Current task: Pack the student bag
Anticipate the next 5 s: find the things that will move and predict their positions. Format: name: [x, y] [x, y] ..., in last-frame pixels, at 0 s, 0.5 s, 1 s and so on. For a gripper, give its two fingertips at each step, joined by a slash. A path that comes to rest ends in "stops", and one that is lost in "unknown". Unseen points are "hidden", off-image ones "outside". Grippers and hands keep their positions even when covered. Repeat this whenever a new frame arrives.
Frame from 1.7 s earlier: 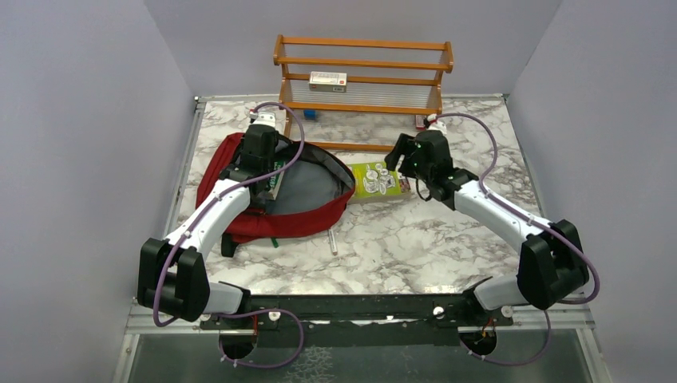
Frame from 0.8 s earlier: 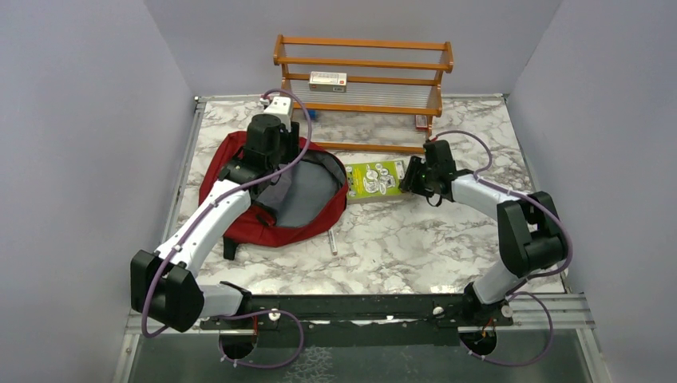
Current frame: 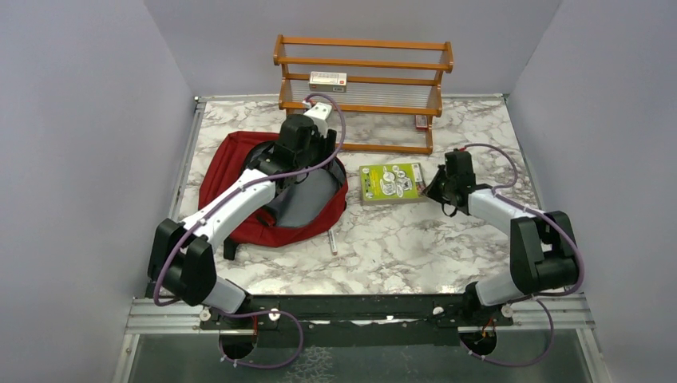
green book: [392, 183] [399, 183] [400, 183] [400, 183] [402, 192] [403, 207] [403, 212] [402, 210] [400, 207] stops
robot's left gripper: [322, 149]/[336, 154] [365, 144]/[377, 153] [384, 156]/[395, 168] [386, 158]/[398, 173] [385, 169]/[397, 183] [386, 201]/[398, 215] [375, 206]/[391, 218] [370, 194]/[388, 202] [372, 192]/[390, 198] [369, 196]/[387, 198] [373, 203]/[390, 202]
robot's right gripper: [427, 192]/[428, 193] [434, 185]/[446, 192] [422, 203]/[434, 213] [419, 204]/[430, 215] [419, 204]/[429, 216] [419, 205]/[430, 216] [417, 196]/[430, 205] [415, 210]/[427, 219] [416, 210]/[420, 213] stops

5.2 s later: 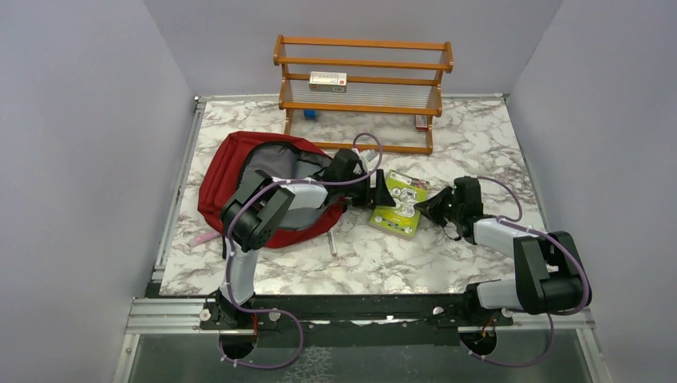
green book: [400, 204] [407, 202] [410, 197] [398, 180] [378, 166] [369, 169] [372, 179] [375, 189] [375, 193] [372, 189] [374, 183]
robot's left gripper: [379, 206]/[396, 205] [386, 207]/[395, 206] [397, 202]/[400, 202] [388, 184]/[392, 186] [355, 163]/[359, 167] [351, 169]/[353, 174] [352, 177]/[354, 183] [358, 191]/[358, 197] [355, 188]/[356, 194] [352, 184]/[353, 190] [346, 168]/[350, 185]
robot's right gripper: [419, 207]/[421, 210] [421, 207]/[423, 209] [430, 204]/[439, 214] [433, 181]/[449, 189] [425, 164]/[448, 166] [407, 166]/[425, 148] [399, 173]/[405, 145] [383, 186]/[384, 163] [379, 196]/[378, 180] [377, 193]/[377, 185] [376, 188]/[376, 182]

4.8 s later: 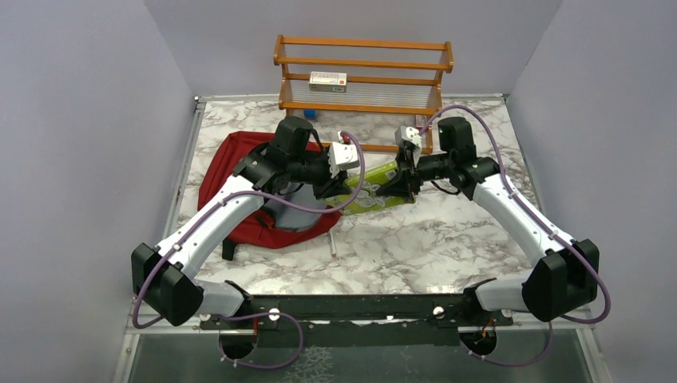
red backpack: [273, 190] [273, 190] [273, 190] [273, 190] [273, 190] [273, 190] [281, 184] [284, 183] [289, 182] stops
green book: [371, 189] [378, 174] [385, 162] [387, 163] [387, 163] [395, 161] [366, 157] [342, 166] [318, 166] [295, 167] hidden
robot's left gripper: [350, 183]/[351, 189] [326, 148]/[341, 170] [288, 154]/[309, 167] [278, 171]/[297, 185] [281, 179]/[288, 184] [283, 180]/[283, 180] [285, 162]/[285, 162] [289, 160]/[289, 160] [292, 156]/[292, 156] stops
robot's right gripper: [377, 191]/[376, 184] [377, 177]/[380, 172] [389, 159]/[395, 157] [391, 160]/[397, 159] [392, 159]/[397, 158] [400, 157]/[405, 159] [376, 152]/[379, 156] [350, 160]/[354, 164] [323, 159]/[327, 163] [296, 163]/[300, 167] [275, 167]/[279, 170]

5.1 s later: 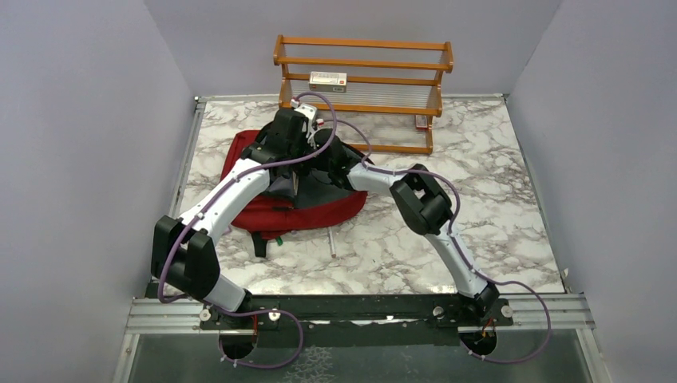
robot's left gripper: [295, 155]/[295, 155] [294, 154]/[294, 154] [293, 153]/[293, 153] [291, 154]/[291, 154] [288, 152]/[302, 156] [256, 159]/[279, 157] [258, 173]/[283, 168] [257, 183]/[280, 175] [280, 179]/[285, 176] [297, 159]/[298, 159] [319, 159]/[319, 158]
robot's right gripper: [271, 166]/[275, 169] [265, 166]/[272, 169] [273, 165]/[287, 170] [292, 163]/[310, 166] [316, 162]/[335, 163] [341, 160]/[363, 157] [352, 166]/[374, 163] [352, 168]/[374, 165] [352, 168]/[374, 165] [355, 168]/[376, 167] [361, 167]/[368, 167]

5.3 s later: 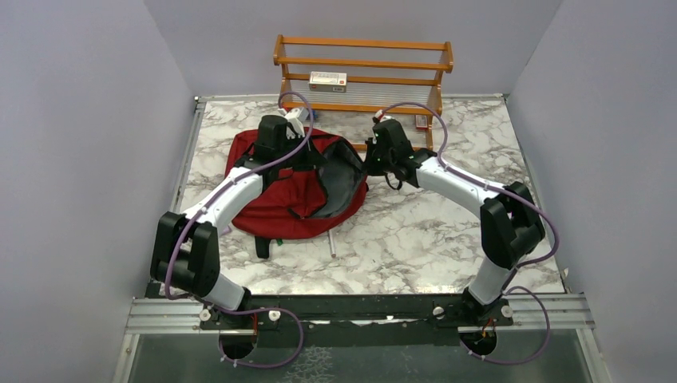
robot's left gripper: [327, 161]/[327, 161] [348, 170]/[349, 170] [341, 171]/[357, 174] [289, 152]/[310, 150] [250, 172]/[273, 164] [241, 181]/[262, 169] [238, 180]/[259, 168] [236, 180]/[257, 167] [241, 184]/[262, 171] [260, 207]/[277, 191] [269, 218]/[281, 202]
robot's right gripper: [364, 168]/[364, 168] [361, 160]/[361, 160] [363, 163]/[363, 163] [370, 164]/[381, 163] [343, 174]/[354, 167] [294, 231]/[300, 220] [284, 222]/[290, 211] [285, 218]/[289, 213] [291, 215]/[291, 215] [289, 198]/[289, 198] [287, 197]/[287, 197]

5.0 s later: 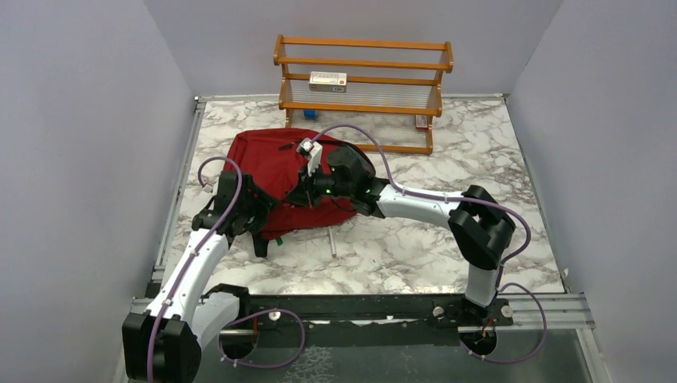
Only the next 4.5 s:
robot's left gripper: [269, 218]/[281, 202] [275, 207]/[275, 207] [273, 208]/[273, 208] [271, 208]/[271, 208] [269, 204]/[269, 204] [270, 176]/[286, 169] [322, 181]/[338, 193] [337, 188]/[349, 205] [349, 206]/[349, 206] [351, 220]/[351, 220]
robot's right gripper: [286, 197]/[286, 197] [293, 210]/[293, 210] [319, 195]/[319, 195] [348, 177]/[348, 177] [366, 170]/[366, 170] [361, 181]/[361, 181] [361, 180]/[361, 180] [357, 184]/[357, 184] [359, 184]/[359, 184] [363, 173]/[363, 173]

